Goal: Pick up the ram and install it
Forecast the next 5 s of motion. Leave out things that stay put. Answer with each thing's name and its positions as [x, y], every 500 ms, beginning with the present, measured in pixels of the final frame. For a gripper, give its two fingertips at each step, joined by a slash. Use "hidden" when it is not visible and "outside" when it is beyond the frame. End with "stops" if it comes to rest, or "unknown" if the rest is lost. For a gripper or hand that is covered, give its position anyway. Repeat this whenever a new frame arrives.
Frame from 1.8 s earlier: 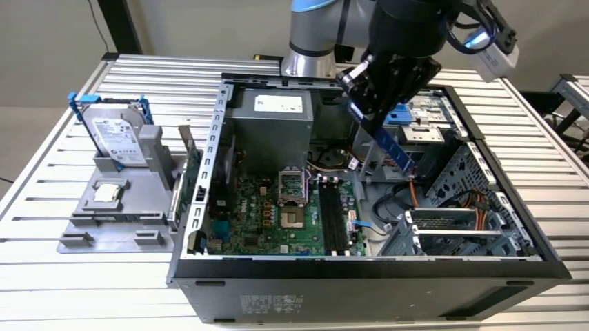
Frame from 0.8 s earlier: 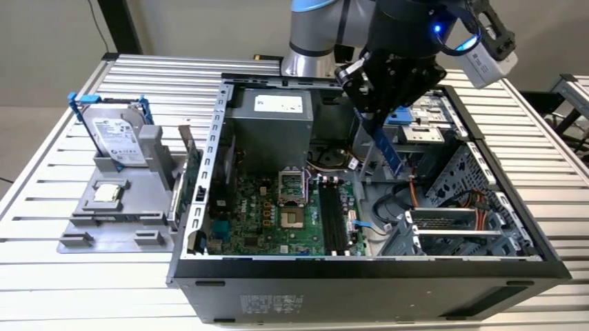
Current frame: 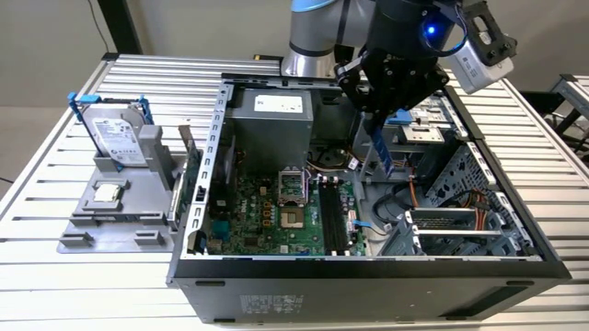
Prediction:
blue RAM stick: [378, 144] [378, 146] [377, 148] [376, 149] [375, 152] [374, 157] [372, 160] [371, 163] stops
gripper: [372, 130]/[372, 130] [372, 130]/[372, 130] [371, 132]/[371, 132] [371, 137]/[371, 137] [370, 142]/[370, 142] [369, 146]/[369, 146] [368, 149]/[368, 149] stops

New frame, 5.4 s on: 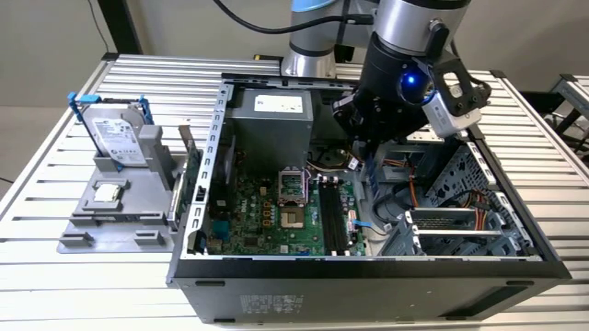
blue RAM stick: [368, 168] [366, 172] [364, 177] [361, 181] [359, 185] [356, 189] [354, 192] [351, 196] [350, 200] stops
gripper: [366, 156]/[366, 156] [364, 160]/[364, 160] [363, 164]/[363, 164] [361, 168]/[361, 168] [357, 171]/[357, 171] [351, 175]/[351, 175] [349, 178]/[349, 178] [347, 182]/[347, 182] [346, 186]/[346, 186] [346, 190]/[346, 190] [347, 194]/[347, 194]

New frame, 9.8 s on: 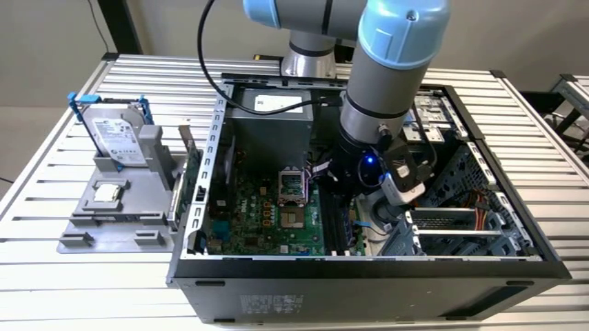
gripper: [343, 203]/[343, 203] [342, 203]/[342, 203] [342, 204]/[342, 204] [341, 204]/[341, 204] [341, 204]/[341, 204] [341, 205]/[341, 205] [341, 205]/[341, 205] [340, 207]/[340, 207] [340, 207]/[340, 207] [340, 207]/[340, 207] [365, 203]/[317, 202]

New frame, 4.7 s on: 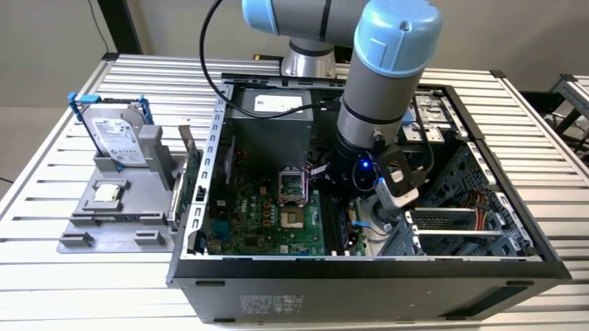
gripper: [340, 207]/[340, 207] [366, 203]/[317, 202] [369, 196]/[319, 195] [373, 188]/[321, 187] [351, 190]/[341, 190] [346, 191]/[346, 191] stops

